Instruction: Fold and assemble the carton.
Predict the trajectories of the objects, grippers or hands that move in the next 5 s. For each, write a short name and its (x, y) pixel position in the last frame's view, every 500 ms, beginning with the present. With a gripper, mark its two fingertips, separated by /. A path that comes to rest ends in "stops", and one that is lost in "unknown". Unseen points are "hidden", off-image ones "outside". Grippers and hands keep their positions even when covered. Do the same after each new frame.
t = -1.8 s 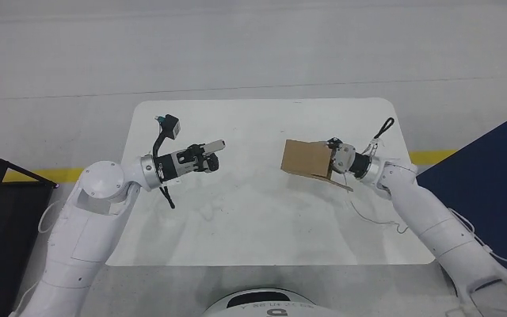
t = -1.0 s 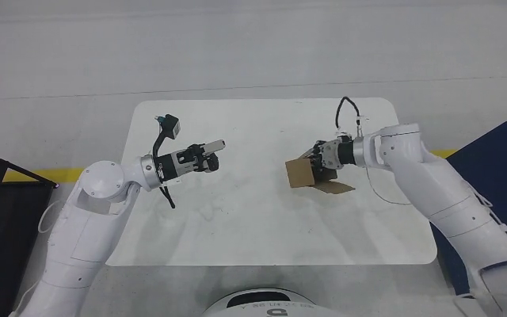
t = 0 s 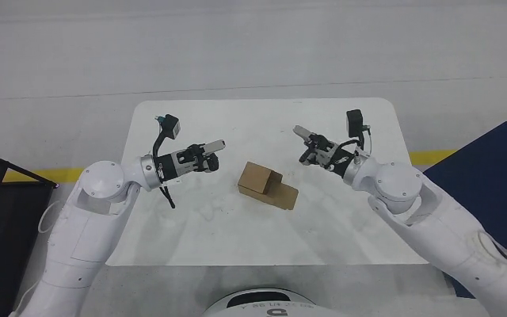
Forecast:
brown cardboard carton: (264, 184) (264, 184) (264, 184) (264, 183) (267, 180) (271, 176) (275, 173) (287, 165) (301, 156) (302, 154) (291, 161)
robot's right gripper: (295, 126)/(302, 153) (276, 154)/(297, 170) (254, 199)/(275, 179) (257, 208)/(277, 186) (268, 195)/(268, 195) (272, 189)/(272, 189) (293, 183)/(293, 183) (303, 176)/(303, 175) (325, 156)/(325, 155) (308, 168)/(308, 168) (309, 177)/(299, 161)

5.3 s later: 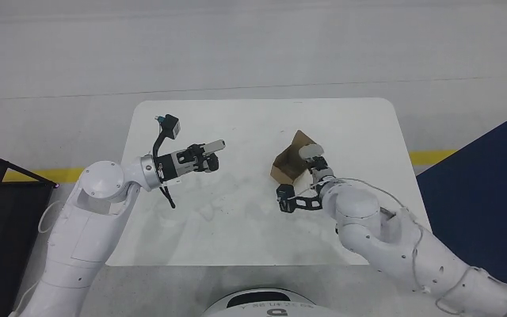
brown cardboard carton: (292, 162) (292, 162) (292, 162) (290, 162) (286, 159) (285, 158) (282, 153) (279, 152) (278, 154) (278, 159) (284, 173)
robot's right gripper: (313, 187)/(306, 146) (317, 194)/(342, 153) (301, 188)/(329, 153) (294, 172)/(323, 146) (288, 172)/(310, 151) (286, 170)/(312, 147) (295, 157)/(296, 157) (288, 156)/(305, 139) (291, 170)/(308, 151) (286, 159)/(299, 146) (286, 158)/(287, 157)

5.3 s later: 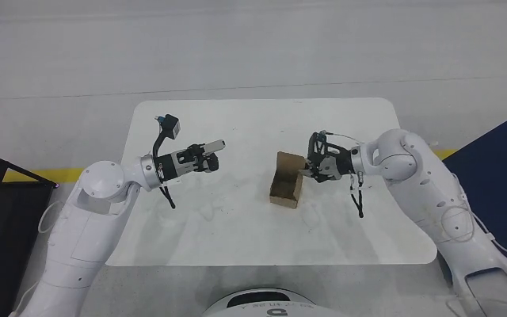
robot's left gripper: (217, 160)/(222, 142) (217, 160)/(222, 142) (217, 160)/(222, 142) (217, 160)/(222, 142) (219, 163)/(227, 147) (223, 176)/(258, 189) (243, 170)/(280, 180) (249, 172)/(285, 184) (269, 174)/(274, 176) (265, 177)/(277, 180) (262, 175)/(282, 181)
robot's right gripper: (297, 172)/(297, 172) (299, 180)/(304, 152) (294, 194)/(308, 157) (288, 195)/(305, 159) (290, 187)/(309, 152) (308, 185)/(326, 154) (308, 200)/(317, 166) (296, 200)/(303, 169) (302, 196)/(311, 165) (304, 200)/(314, 167) (305, 200)/(315, 167)

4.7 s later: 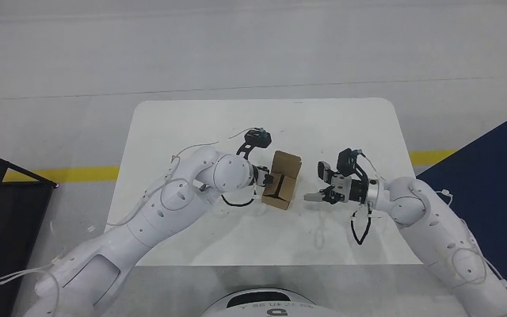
robot's left gripper: (266, 177)/(276, 180) (260, 175)/(286, 183) (261, 183)/(283, 191) (274, 185)/(280, 187) (253, 175)/(292, 180) (217, 170)/(256, 168) (205, 170)/(242, 164) (198, 167)/(235, 160) (189, 158)/(227, 149) (219, 147)/(260, 139) (240, 150)/(280, 143)
robot's right gripper: (304, 200)/(314, 168) (305, 200)/(315, 167) (304, 200)/(313, 167) (301, 199)/(312, 167) (297, 197)/(313, 173) (287, 191)/(311, 175) (285, 185)/(293, 182) (286, 174)/(293, 167) (280, 176)/(305, 149) (288, 192)/(315, 158) (283, 194)/(306, 160)

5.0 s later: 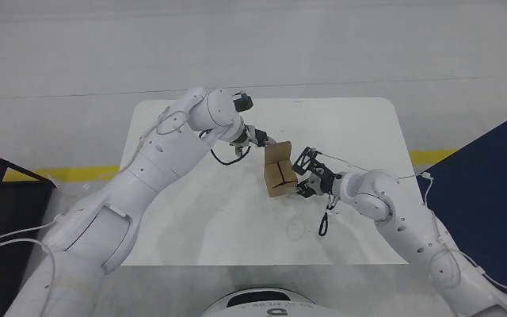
robot's left gripper: (240, 150)/(280, 143) (245, 167)/(287, 169) (248, 168)/(290, 172) (246, 170)/(287, 176) (245, 171)/(286, 179) (245, 171)/(286, 179) (230, 144)/(272, 149) (197, 149)/(237, 143) (200, 154)/(238, 146) stops
robot's right gripper: (283, 194)/(306, 160) (281, 203)/(297, 166) (290, 204)/(304, 164) (286, 200)/(301, 163) (282, 193)/(294, 165) (285, 191)/(293, 173) (289, 199)/(299, 165) (286, 192)/(291, 159) (280, 195)/(284, 158) (274, 183)/(277, 162) (276, 193)/(279, 158)

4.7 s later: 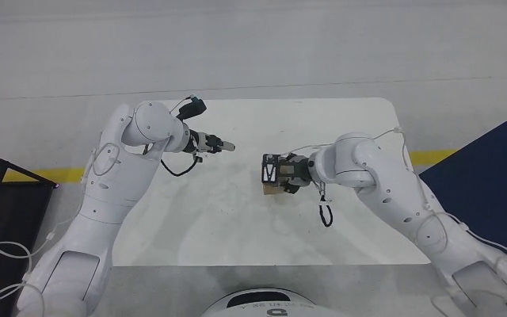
brown cardboard carton: (276, 178) (275, 175) (277, 168) (278, 166) (278, 168) (276, 170) (273, 170) stops
robot's left gripper: (200, 154)/(238, 146) (200, 154)/(238, 146) (200, 154)/(238, 146) (200, 154)/(238, 146) (200, 154)/(238, 146) (200, 154)/(238, 146) (204, 157)/(241, 151) (214, 166)/(252, 169) (225, 165)/(263, 170) (227, 163)/(265, 167) (225, 158)/(263, 161)
robot's right gripper: (274, 197)/(275, 159) (274, 187)/(277, 162) (271, 171)/(271, 170) (267, 183)/(283, 146) (277, 158)/(278, 157) (261, 177)/(273, 155) (268, 161)/(280, 147) (276, 166)/(286, 154) (276, 166)/(283, 156) stops

